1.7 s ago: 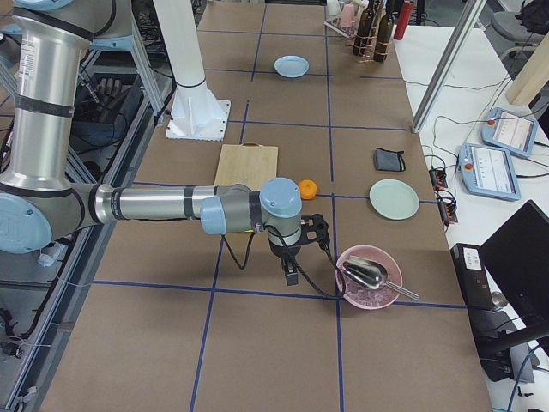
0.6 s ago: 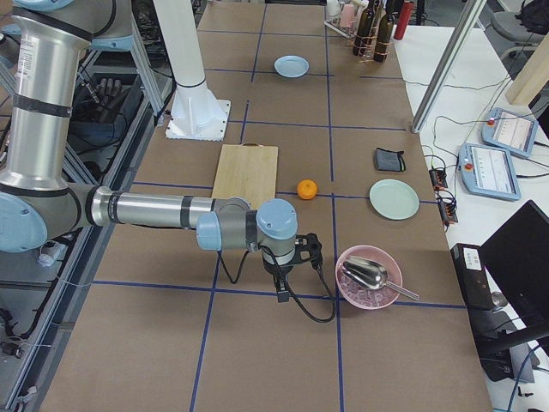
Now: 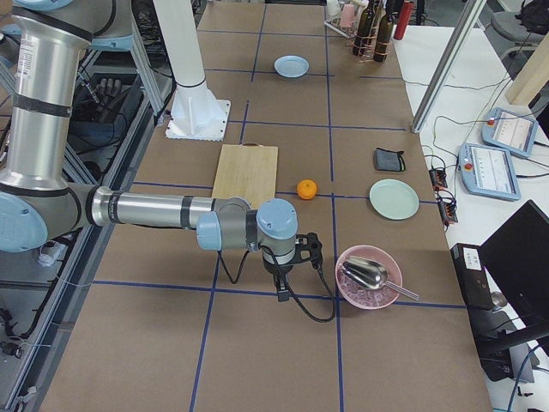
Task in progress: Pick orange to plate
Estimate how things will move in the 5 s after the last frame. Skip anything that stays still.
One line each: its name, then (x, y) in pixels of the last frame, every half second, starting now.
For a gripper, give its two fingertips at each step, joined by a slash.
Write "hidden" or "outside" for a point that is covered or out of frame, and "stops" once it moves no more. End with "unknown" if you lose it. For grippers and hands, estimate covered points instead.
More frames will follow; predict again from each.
light blue plate: (292, 66) (292, 66) (292, 66) (292, 66) (291, 67) (291, 68) (298, 77) (306, 88) (308, 108) (310, 124) (310, 124)
robot's left gripper: outside (318, 18)/(312, 24) (305, 45)/(302, 52) (297, 58)/(295, 63) (295, 62)/(294, 66) (295, 63)/(295, 63) (296, 65)/(296, 65) (309, 83)/(309, 83) (312, 110)/(312, 110) (311, 113)/(310, 114) (315, 91)/(313, 97)

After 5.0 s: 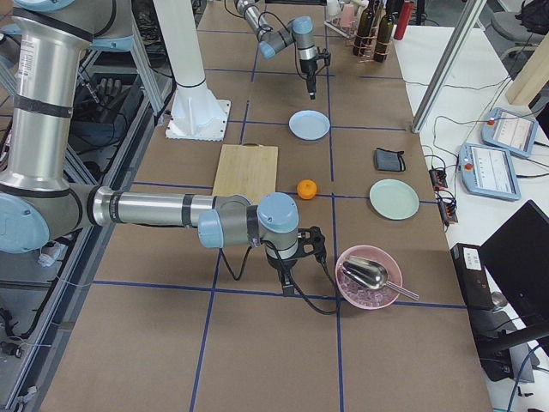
orange: (307, 189) (307, 189) (307, 189) (307, 189) (307, 189) (307, 189) (307, 189) (307, 189) (308, 176) (309, 152) (311, 129)
robot's left gripper: (315, 94)/(313, 100) (322, 43)/(318, 49) (320, 9)/(317, 16) outside/(306, 1) stops
robot's right gripper: (283, 261)/(288, 290) (296, 237)/(305, 265) (311, 206)/(321, 232) (318, 173)/(328, 195) (313, 170)/(323, 189) (306, 168)/(313, 185) (309, 173)/(316, 189) (306, 179)/(313, 194) (304, 185)/(311, 200) (307, 170)/(313, 182) (310, 125)/(313, 136)

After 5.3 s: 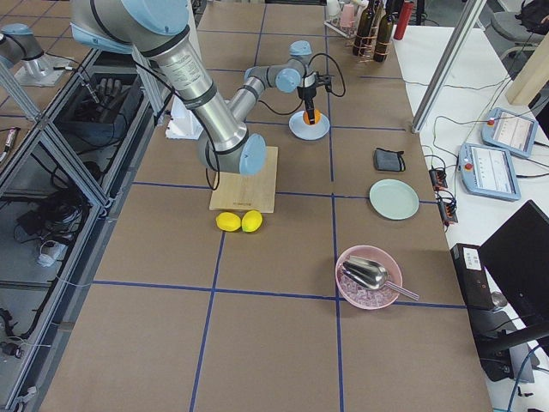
robot's right gripper: (311, 115)/(312, 125) (308, 116)/(309, 125) (308, 120)/(309, 128) (310, 116)/(311, 126) (327, 109)/(331, 122) (347, 134)/(357, 150) (346, 194)/(361, 215) (313, 258)/(327, 283) (290, 281)/(298, 310) (289, 273)/(294, 304) (292, 271)/(294, 302)

